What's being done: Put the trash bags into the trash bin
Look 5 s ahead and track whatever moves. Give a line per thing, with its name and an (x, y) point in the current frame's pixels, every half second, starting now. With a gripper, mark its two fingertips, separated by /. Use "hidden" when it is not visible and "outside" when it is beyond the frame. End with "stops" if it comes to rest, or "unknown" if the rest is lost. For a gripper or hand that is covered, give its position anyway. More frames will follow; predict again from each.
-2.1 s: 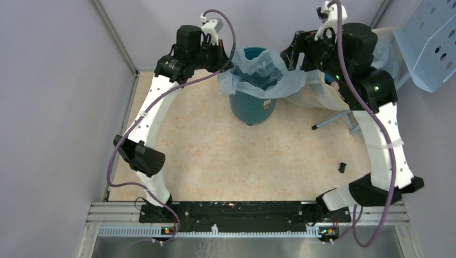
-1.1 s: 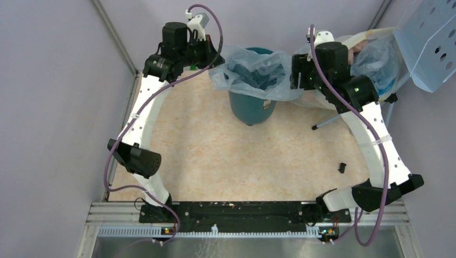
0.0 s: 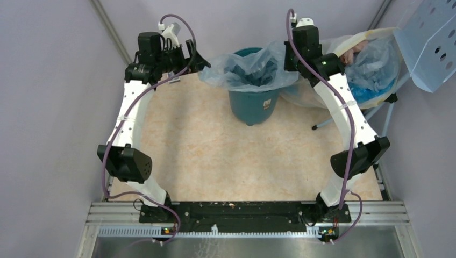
translucent blue trash bag: (252, 69) (252, 71) (253, 72) (252, 72) (251, 71) (252, 74) (252, 82) stops
robot's left gripper: (195, 68)/(210, 65) (189, 76)/(202, 73) (212, 76)/(227, 72) (212, 68)/(212, 68) (203, 68)/(203, 68) (191, 63)/(191, 63) (196, 89)/(196, 89) (207, 74)/(208, 74) (220, 75)/(221, 74) stops
robot's right gripper: (289, 62)/(289, 62) (285, 66)/(285, 66) (285, 67)/(285, 67) (285, 68)/(290, 68) (297, 74)/(300, 73) (305, 87)/(305, 87) (298, 97)/(298, 97) (292, 69)/(295, 69) (286, 70)/(295, 71) (288, 71)/(297, 72) (285, 62)/(296, 64)

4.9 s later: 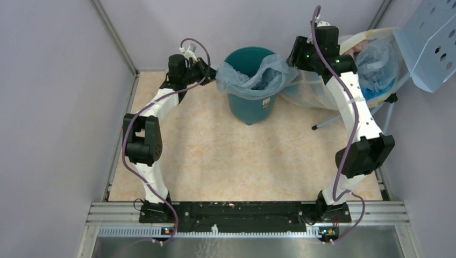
translucent blue trash bag: (255, 79) (252, 90) (249, 100) (248, 122) (249, 141) (248, 141) (248, 141) (248, 142) (247, 142) (248, 138) (250, 133)
teal trash bin: (252, 85) (250, 94) (249, 104) (248, 123) (247, 140) stops
robot's left gripper: (222, 75)/(222, 74) (222, 76)/(222, 75) (217, 82)/(217, 82) (209, 108)/(209, 108) (207, 124)/(207, 124) (204, 131)/(204, 131) (202, 133)/(202, 133) (201, 133)/(201, 133) (200, 132)/(200, 132) (201, 126)/(201, 126) (204, 129)/(204, 129)
robot's right gripper: (286, 61)/(298, 64) (277, 71)/(287, 72) (278, 79)/(279, 79) (279, 113)/(280, 113) (282, 125)/(292, 126) (285, 128)/(299, 121) (271, 120)/(277, 106) (263, 133)/(265, 120) (260, 119)/(260, 119) (266, 93)/(266, 93) (270, 92)/(270, 92)

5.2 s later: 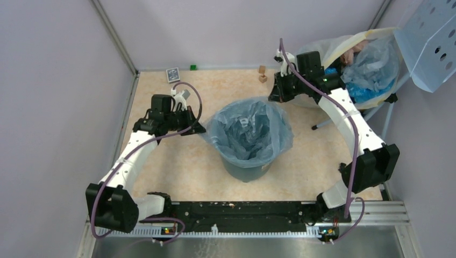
robot's left gripper: (205, 130)/(205, 130) (207, 135)/(207, 135) (209, 143)/(209, 143) (208, 141)/(208, 141) (207, 144)/(207, 144) (208, 149)/(208, 149) (211, 153)/(211, 153) (205, 148)/(208, 146) (201, 147)/(207, 145) (208, 149)/(210, 148) (211, 149)/(211, 149)
robot's right gripper: (269, 98)/(269, 98) (269, 111)/(270, 111) (284, 94)/(297, 92) (300, 122)/(310, 124) (283, 140)/(292, 143) (277, 155)/(283, 158) (277, 157)/(283, 160) (292, 138)/(303, 141) (293, 119)/(293, 119) (247, 147)/(247, 147) (248, 163)/(249, 162)

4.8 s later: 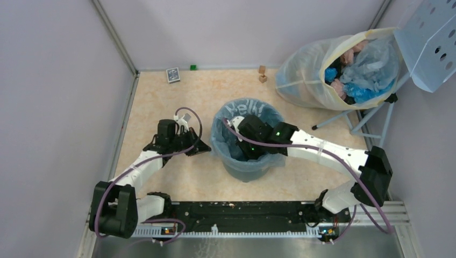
translucent blue trash bag: (248, 134) (249, 135) (249, 135) (249, 134) (249, 133) (249, 133) (249, 133) (249, 133) (248, 132) (248, 132) (248, 119)
teal trash bin: (247, 140) (247, 140) (248, 140) (248, 140) (248, 139) (248, 139) (248, 139) (248, 139) (247, 138) (247, 138) (246, 125)
robot's left gripper: (211, 149)/(211, 149) (211, 149)/(211, 149) (213, 149)/(213, 149) (213, 147)/(213, 147) (213, 147)/(213, 147) (206, 144)/(208, 144) (180, 132)/(197, 128) (199, 120)/(215, 120) (210, 120)/(222, 122) (217, 121)/(218, 121) (215, 105)/(215, 105)
robot's right gripper: (246, 157)/(246, 157) (249, 164)/(249, 164) (248, 171)/(248, 171) (244, 173)/(244, 173) (249, 162)/(249, 162) (246, 146)/(249, 144) (256, 131)/(271, 123) (276, 129)/(295, 123) (263, 143)/(281, 140) (276, 132)/(295, 130) (291, 142)/(305, 144)

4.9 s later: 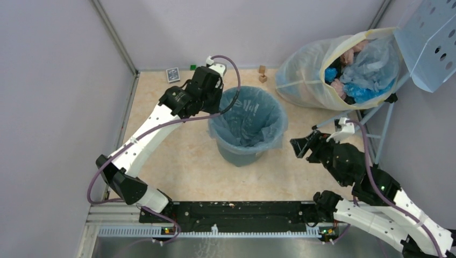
translucent blue trash bag: (249, 120) (244, 117) (243, 117) (240, 114) (240, 103) (249, 92) stops
teal trash bin: (247, 125) (243, 125) (242, 125) (240, 121) (240, 112) (248, 100) stops
robot's left gripper: (216, 106)/(216, 106) (213, 104)/(213, 104) (212, 104)/(212, 104) (211, 102)/(211, 102) (209, 93)/(209, 93) (208, 82)/(226, 81) (175, 105)/(195, 101) (180, 126)/(198, 125) (171, 127)/(190, 126) (168, 127)/(186, 128) (170, 123)/(188, 124)
robot's right gripper: (292, 139)/(306, 141) (285, 134)/(297, 138) (277, 132)/(283, 136) (270, 142)/(275, 146) (284, 127)/(298, 131) (297, 130)/(314, 133) (294, 134)/(311, 134) (301, 131)/(320, 131) (309, 127)/(328, 129) (308, 122)/(328, 125) (308, 122)/(328, 124)

